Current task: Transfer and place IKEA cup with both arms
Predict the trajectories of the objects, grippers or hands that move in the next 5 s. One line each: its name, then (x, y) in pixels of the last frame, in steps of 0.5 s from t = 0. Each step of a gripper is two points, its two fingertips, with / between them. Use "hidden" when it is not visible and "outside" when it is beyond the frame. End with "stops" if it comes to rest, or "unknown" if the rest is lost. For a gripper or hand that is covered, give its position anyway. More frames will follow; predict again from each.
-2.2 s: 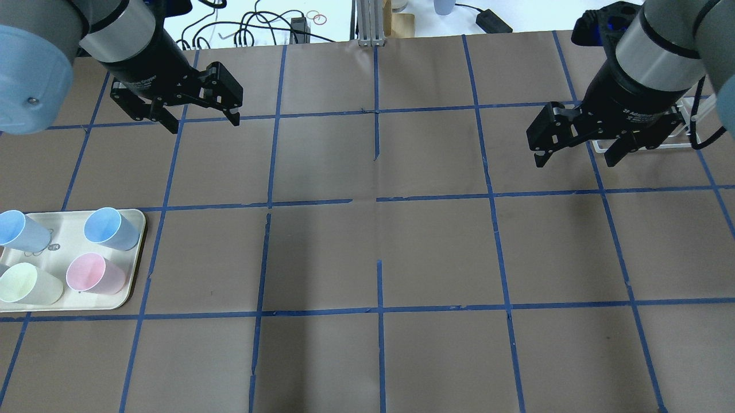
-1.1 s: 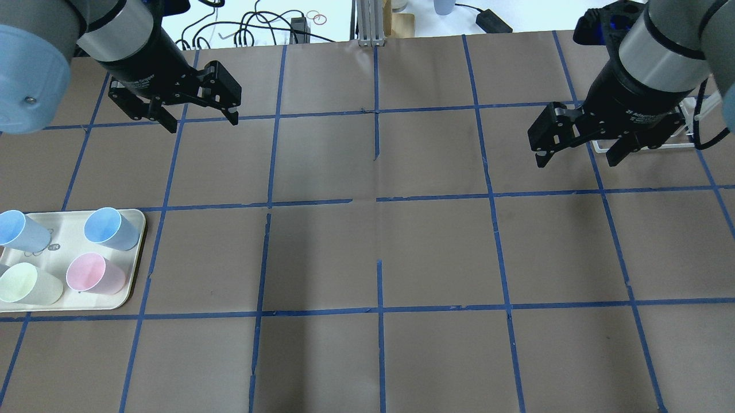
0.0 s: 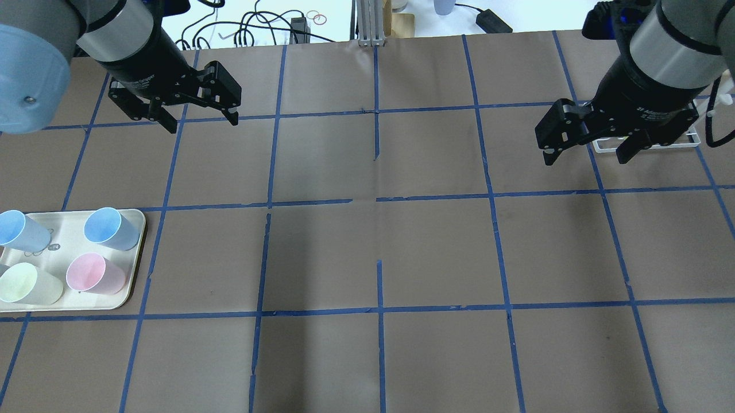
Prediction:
robot's right gripper: (549, 158)/(617, 158) (551, 157)/(618, 156) (576, 149)/(643, 152) (643, 132)/(707, 128) (667, 118)/(722, 107) (672, 119)/(721, 106) (655, 120)/(699, 107) (650, 123)/(692, 110) (642, 122)/(684, 109) (639, 120)/(680, 107) (634, 118)/(672, 107)

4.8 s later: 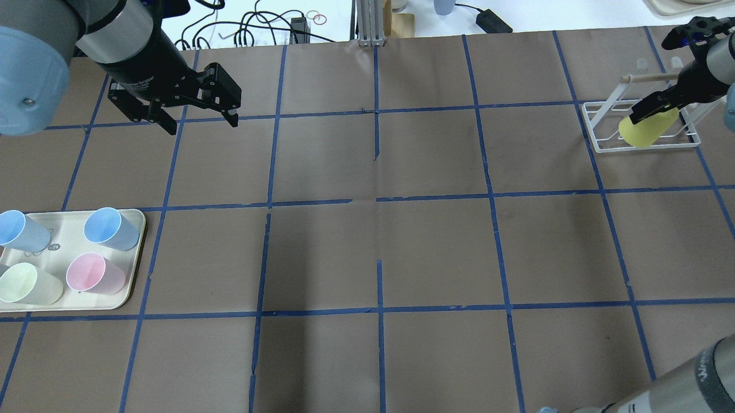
yellow cup: (648, 123) (648, 123) (648, 123) (647, 123) (649, 123) (667, 114) (686, 104) (675, 101) (588, 105) (469, 107) (398, 87)
robot's left gripper: (178, 129)/(234, 122) (177, 129)/(233, 121) (176, 129)/(232, 121) (175, 129)/(232, 121) (174, 129)/(231, 121) (174, 129)/(231, 120) (175, 128)/(231, 120) (167, 129)/(222, 117) (150, 133)/(199, 114) (139, 145)/(177, 122) (200, 152)/(221, 122)
robot's right gripper: (635, 118)/(673, 107) (634, 118)/(670, 107) (635, 119)/(672, 108) (639, 117)/(668, 108) (641, 116)/(669, 108) (659, 103)/(690, 93) (678, 95)/(712, 83) (686, 89)/(722, 76) (586, 92)/(617, 81) (454, 95)/(485, 98) (377, 50)/(402, 78)

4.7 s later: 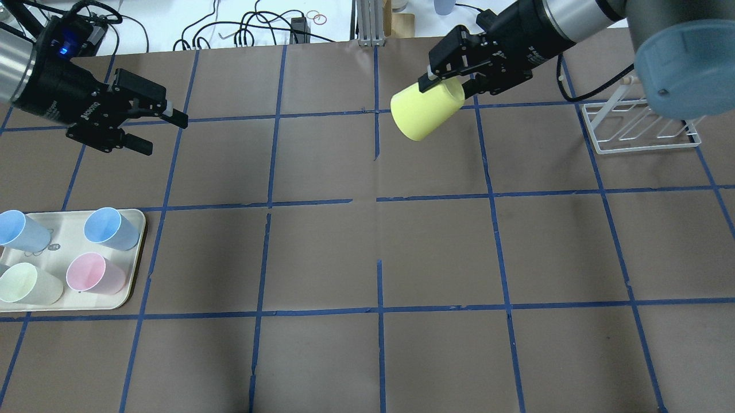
yellow cup: (427, 108) (381, 75) (352, 53) (356, 54) (354, 58) (353, 57) (353, 57) (349, 59) (348, 61) (349, 65) (351, 69)
robot's left gripper: (156, 149)/(188, 124) (222, 149)/(237, 116) (263, 123)/(265, 81) (290, 89)/(284, 33) (306, 77)/(300, 13) (317, 80)/(313, 18) (324, 74)/(321, 13) (328, 71)/(326, 10) (344, 67)/(345, 27) (349, 54)/(349, 46) (347, 50)/(347, 47)
robot's right gripper: (420, 85)/(451, 96) (363, 36)/(384, 72) (364, 17)/(369, 64) (367, 27)/(369, 72) (365, 30)/(368, 74) (364, 29)/(367, 74) (364, 28)/(367, 73) (361, 30)/(364, 75) (359, 31)/(363, 75) (359, 31)/(363, 76) (364, 23)/(368, 79)

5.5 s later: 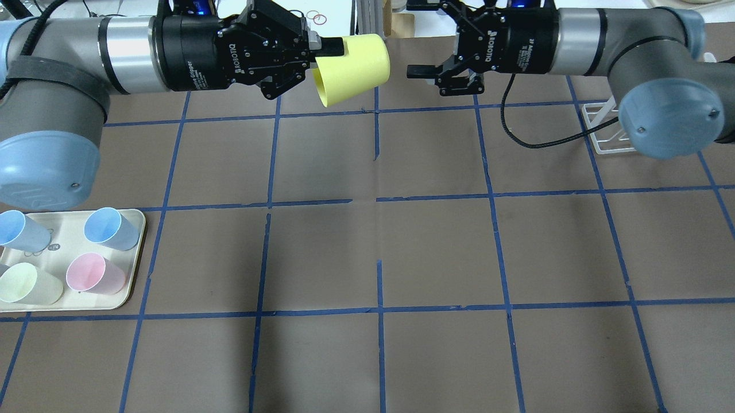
yellow cup: (350, 69) (280, 97) (210, 125) (125, 159) (40, 196) (41, 215) (53, 228) (58, 230) (71, 232) stops
robot's left gripper: (346, 51)/(346, 48) (304, 107)/(305, 106) (189, 135)/(190, 134) (101, 170)/(103, 170) (55, 194)/(57, 194) (56, 217)/(58, 217) (68, 226)/(70, 226) (70, 228)/(72, 228) (56, 225)/(79, 226) (17, 199)/(63, 200) (47, 167)/(99, 169)
robot's right gripper: (404, 4)/(404, 67) (452, 28)/(459, 83) (472, 77)/(502, 118) (495, 122)/(546, 143) (530, 130)/(595, 142) (533, 149)/(601, 159) (530, 153)/(596, 162) (527, 158)/(592, 162) (517, 156)/(580, 162) stops

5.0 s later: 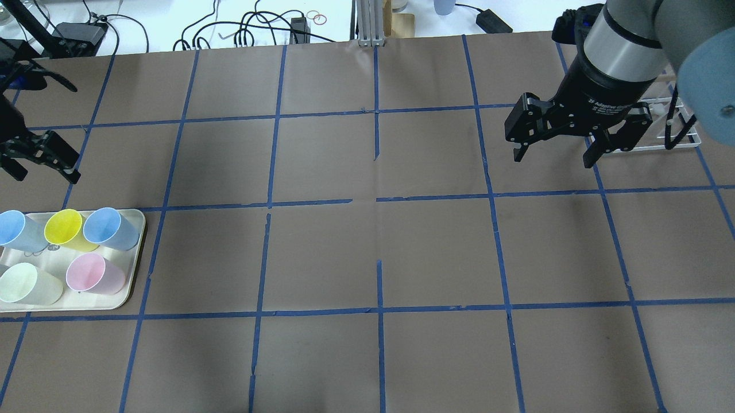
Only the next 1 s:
robot's left gripper: (41, 169)/(93, 171) (123, 157)/(179, 156) (159, 148)/(216, 142)

